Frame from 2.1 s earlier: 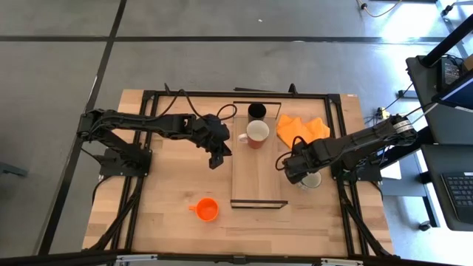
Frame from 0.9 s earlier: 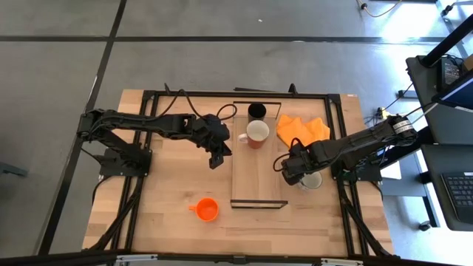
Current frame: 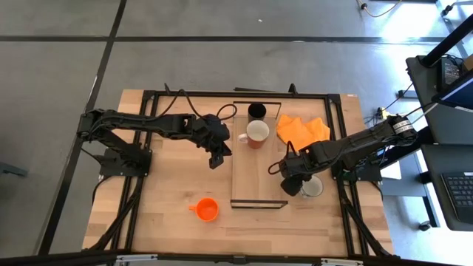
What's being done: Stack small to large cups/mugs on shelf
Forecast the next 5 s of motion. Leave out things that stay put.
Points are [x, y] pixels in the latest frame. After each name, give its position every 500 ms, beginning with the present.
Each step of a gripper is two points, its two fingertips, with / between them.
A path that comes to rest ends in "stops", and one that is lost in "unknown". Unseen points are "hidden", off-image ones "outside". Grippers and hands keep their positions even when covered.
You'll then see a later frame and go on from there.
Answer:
white patterned mug: [311, 187] [310, 187] [309, 187] [309, 187] [309, 187] [309, 187] [309, 187] [309, 186] [307, 181] [302, 173] [287, 160]
robot's right gripper: [293, 185]/[298, 179] [291, 176]/[296, 170] [313, 168]/[321, 163] [322, 178]/[332, 177] [321, 182]/[330, 181] [317, 181]/[326, 180] [315, 185]/[323, 184] [318, 184]/[320, 184] [318, 183]/[319, 183] [316, 169]/[317, 168] [300, 151]/[301, 151]

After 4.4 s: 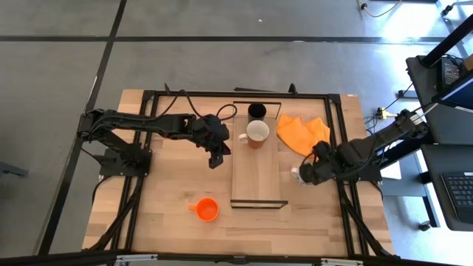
white patterned mug: [305, 175] [290, 163] [274, 151] [265, 155] [260, 159] stops
robot's left gripper: [230, 152]/[230, 154] [230, 147]/[231, 149] [225, 147]/[225, 149] [221, 143]/[221, 145] [214, 140]/[215, 141] stops
robot's right gripper: [317, 172]/[319, 172] [304, 154]/[305, 153] [284, 145]/[284, 144] [273, 148]/[274, 147] [269, 153]/[270, 152] [267, 152]/[269, 151] stops

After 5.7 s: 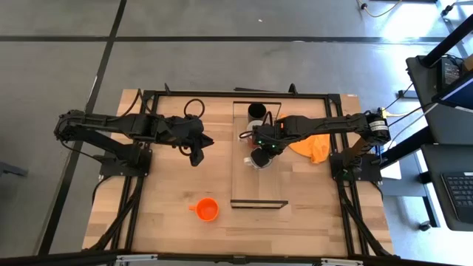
robot's left gripper: [213, 141]/[214, 143] [213, 141]/[214, 143] [213, 141]/[214, 143] [213, 141]/[214, 143] [213, 141]/[214, 143] [212, 144]/[212, 146] [197, 163]/[197, 165] [185, 189]/[185, 191] [188, 206]/[188, 209] stops
robot's right gripper: [267, 154]/[268, 152] [267, 154]/[268, 153] [266, 154]/[268, 152] [266, 154]/[269, 152] [268, 150]/[272, 148] [267, 144]/[272, 141] [274, 158]/[279, 156] [275, 173]/[280, 171] [283, 186]/[288, 183] stops

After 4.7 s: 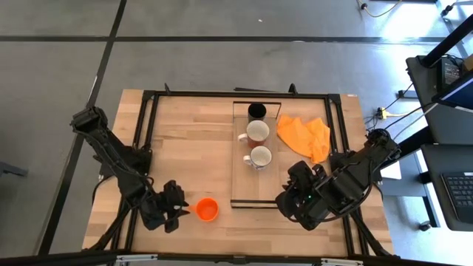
orange mug: [206, 210] [206, 210] [206, 210] [208, 210] [209, 211] [209, 211] [209, 211] [209, 209] [210, 202] [209, 187] [219, 176]
robot's left gripper: [189, 206]/[189, 213] [190, 203]/[190, 210] [189, 206]/[189, 213] [190, 207]/[190, 214] [192, 206]/[192, 213] [197, 208]/[196, 215] [196, 207]/[196, 214] [196, 209]/[196, 213] [195, 205]/[195, 208] [196, 190]/[196, 193] [204, 179]/[204, 182]

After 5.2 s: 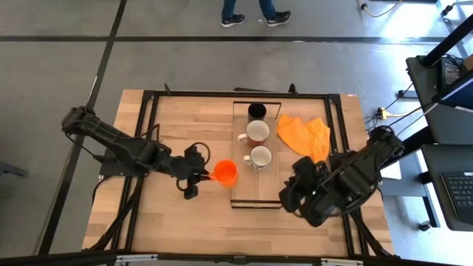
orange mug: [224, 174] [238, 180] [247, 182] [256, 184] stops
robot's left gripper: [209, 176]/[209, 179] [223, 180]/[223, 183] [237, 181]/[237, 184] [243, 184]/[243, 187] [244, 184]/[244, 186] [244, 183]/[244, 186] [244, 181]/[244, 184] [244, 181]/[244, 185] [241, 176]/[241, 180] [218, 169]/[217, 173] [207, 190]/[204, 195]
robot's right gripper: [285, 184]/[289, 181] [292, 155]/[296, 152] [293, 150]/[297, 148] [293, 151]/[297, 148] [293, 150]/[297, 148] [293, 150]/[297, 148] [293, 150]/[297, 148] [293, 150]/[297, 148] [293, 152]/[297, 149] [294, 173]/[297, 169] [258, 195]/[258, 188]

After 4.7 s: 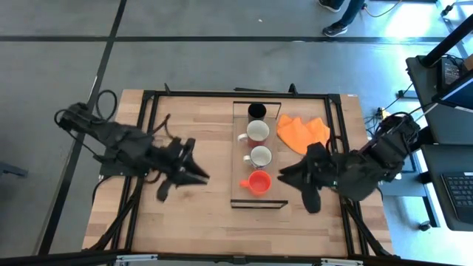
robot's left gripper: [210, 176]/[208, 181] [197, 181]/[194, 186] [178, 138]/[177, 142] [177, 147]/[175, 151] [177, 146]/[176, 149] [184, 149]/[183, 152] stops
robot's right gripper: [280, 179]/[281, 174] [269, 189]/[266, 182] [304, 141]/[302, 135] [305, 143]/[303, 139] [307, 145]/[305, 141] [306, 146]/[304, 142] [299, 145]/[299, 141] stops

